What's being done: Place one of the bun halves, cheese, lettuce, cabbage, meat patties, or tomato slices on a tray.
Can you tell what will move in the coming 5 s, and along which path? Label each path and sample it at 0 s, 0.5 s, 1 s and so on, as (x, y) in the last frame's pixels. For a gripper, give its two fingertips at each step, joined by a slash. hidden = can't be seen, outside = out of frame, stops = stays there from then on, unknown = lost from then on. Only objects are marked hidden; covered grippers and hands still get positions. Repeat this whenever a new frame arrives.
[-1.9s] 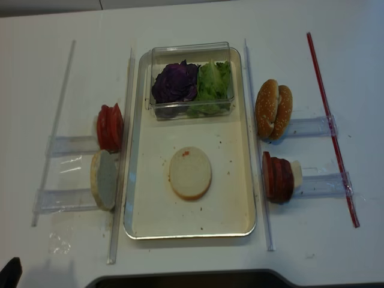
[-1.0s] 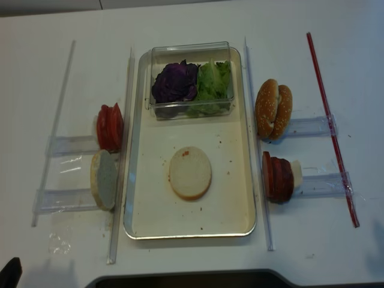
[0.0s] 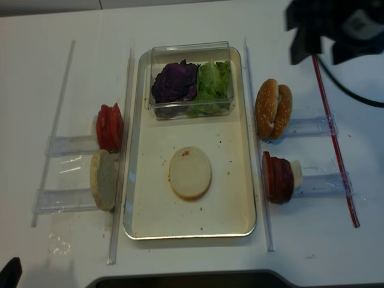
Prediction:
right gripper: (293, 64)/(334, 64) (244, 60)/(280, 57) (213, 66)/(246, 64) (202, 75)/(233, 72) (198, 80)/(226, 75) (200, 86)/(227, 83) (199, 93)/(223, 89) (203, 89)/(220, 87) (208, 86)/(217, 84) (209, 82)/(216, 81) (204, 77)/(218, 75)

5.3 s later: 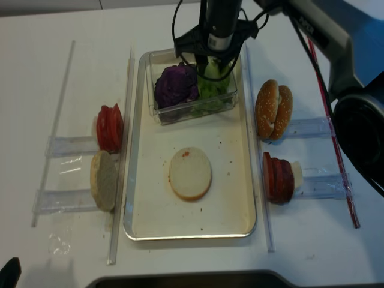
green lettuce leaf: (213, 86) (213, 87) (212, 89) (213, 89) (213, 85) (212, 80) (212, 70) (211, 50) (211, 29) (215, 22) (209, 67)
right gripper: (202, 74)/(220, 71) (198, 86)/(225, 83) (197, 95)/(222, 92) (205, 95)/(216, 93) (209, 89)/(213, 89) (209, 81)/(213, 80) (208, 68)/(212, 67) (209, 47)/(212, 47) (208, 26)/(212, 25) (213, 17)/(217, 17) (206, 63)/(210, 63)

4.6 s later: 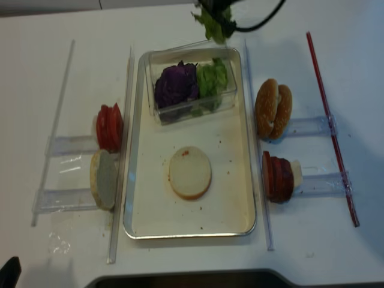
green lettuce leaf: (216, 22) (208, 73) (199, 124) (196, 158) (195, 172) (192, 178) (191, 178) (191, 176) stops
right gripper: (214, 17)/(218, 16) (205, 70)/(209, 69) (196, 122)/(200, 122) (191, 155)/(195, 154) (189, 167)/(193, 166) (184, 170)/(196, 168) (176, 174)/(204, 165) (168, 163)/(202, 153) (162, 146)/(201, 137) (204, 77)/(246, 76) (291, 72)/(337, 72)

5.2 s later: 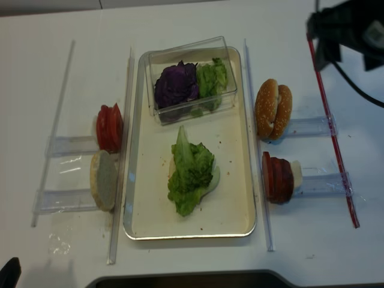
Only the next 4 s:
right gripper: (319, 70)/(367, 71) (381, 95)/(383, 98) outside outside outside outside outside outside outside

